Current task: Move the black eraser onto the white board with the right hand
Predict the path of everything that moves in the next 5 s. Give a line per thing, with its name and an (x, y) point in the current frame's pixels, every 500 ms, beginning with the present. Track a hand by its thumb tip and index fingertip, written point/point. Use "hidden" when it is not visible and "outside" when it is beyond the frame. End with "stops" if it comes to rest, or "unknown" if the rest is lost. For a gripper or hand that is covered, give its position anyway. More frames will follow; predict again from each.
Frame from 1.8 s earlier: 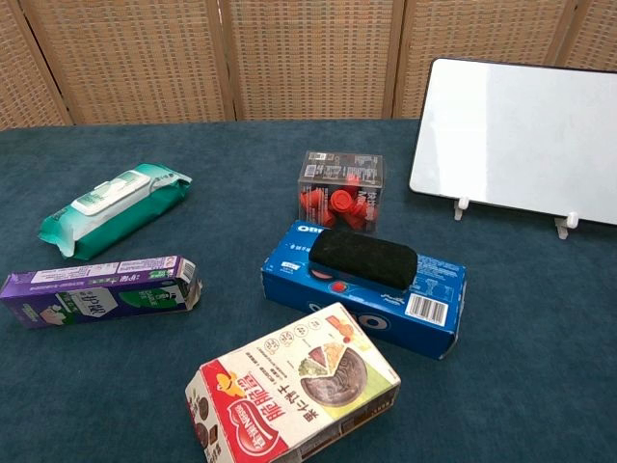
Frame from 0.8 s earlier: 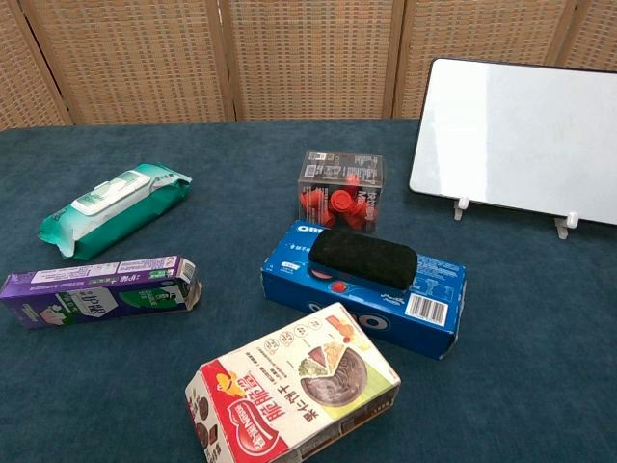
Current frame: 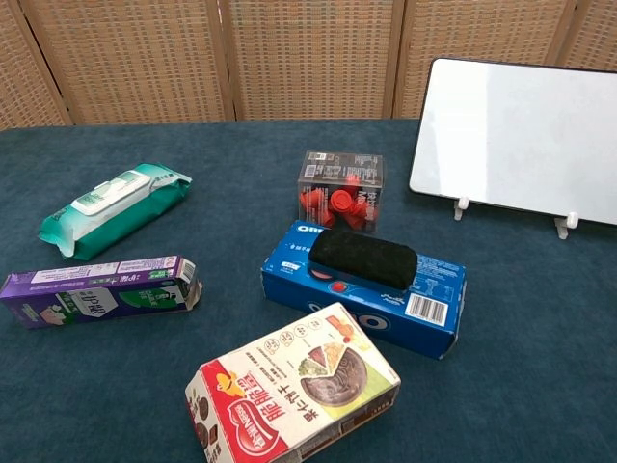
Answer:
right robot hand: outside outside (558, 228)/(513, 102) (444, 230)/(417, 138) (419, 242)/(406, 162) (390, 262)/(387, 188) (357, 282)/(357, 206) (339, 288)/(340, 214) (341, 288)/(341, 218) (343, 286)/(343, 218) (353, 283)/(352, 218)

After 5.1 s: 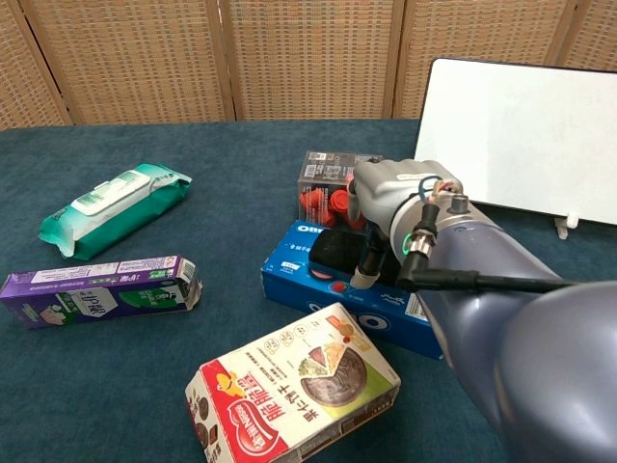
black eraser: (363, 261) (363, 261) (363, 260) (362, 248) (389, 194) (443, 126) (477, 80) (493, 82) (511, 83) (530, 81) (539, 90)
right robot hand: (355, 283)/(354, 218) (367, 287)/(367, 229) (368, 287)/(370, 236) (367, 272)/(369, 224) (393, 219)/(394, 171) (446, 150)/(453, 103) (478, 104)/(494, 58) (492, 105)/(509, 63) (508, 106)/(528, 66) (526, 104)/(548, 64) (533, 112)/(556, 74)

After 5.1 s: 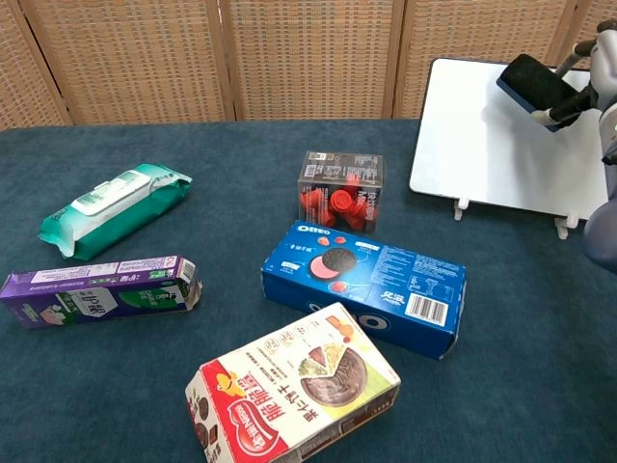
black eraser: (540, 93) (545, 98) (543, 108) (542, 115) (544, 121) (546, 123) (548, 122) stops
right robot hand: (534, 115)/(556, 77) (538, 120)/(562, 84) (537, 127)/(559, 93) (536, 134)/(558, 99) (538, 140)/(560, 104) (539, 144)/(563, 107) (541, 142)/(565, 105) (543, 142)/(566, 104) (543, 140)/(566, 102) (548, 141)/(575, 97) (555, 140)/(586, 89)

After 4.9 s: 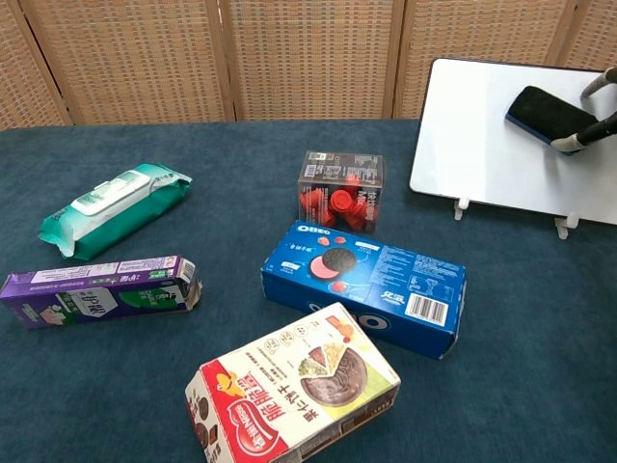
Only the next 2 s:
right robot hand: (553, 144)/(583, 95) (559, 127)/(598, 64) (611, 116)/(615, 48) outside outside

